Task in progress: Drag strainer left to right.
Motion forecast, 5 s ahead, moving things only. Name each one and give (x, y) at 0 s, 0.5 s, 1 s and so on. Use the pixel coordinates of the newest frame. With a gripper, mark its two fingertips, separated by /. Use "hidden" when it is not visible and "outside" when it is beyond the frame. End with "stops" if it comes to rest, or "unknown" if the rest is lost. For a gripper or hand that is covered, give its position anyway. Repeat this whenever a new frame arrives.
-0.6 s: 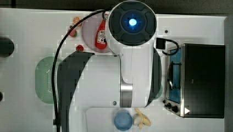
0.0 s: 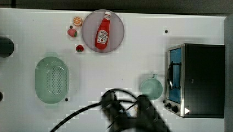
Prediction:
green oval strainer: (52, 80) (52, 80) (52, 80) (52, 80) (52, 80) (52, 79) (55, 78) (60, 77) (70, 76) (82, 76) (95, 76)
gripper: (131, 124)/(112, 99) (79, 98)/(63, 76) (40, 98)/(32, 80) (40, 92)/(35, 75) (56, 88)/(55, 73) (64, 86)/(64, 71) (66, 85)/(65, 71) (73, 82)/(74, 68) (81, 81)/(82, 67) (92, 80)/(93, 66) (105, 81)/(105, 66)

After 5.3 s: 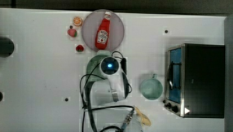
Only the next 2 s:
green oval strainer: (103, 78) (114, 77) (122, 79) (125, 80) (127, 80)
gripper: (114, 82)/(114, 67) (124, 80)/(124, 65) (130, 84)/(130, 70) (137, 85)/(136, 71) (135, 85)/(130, 69)

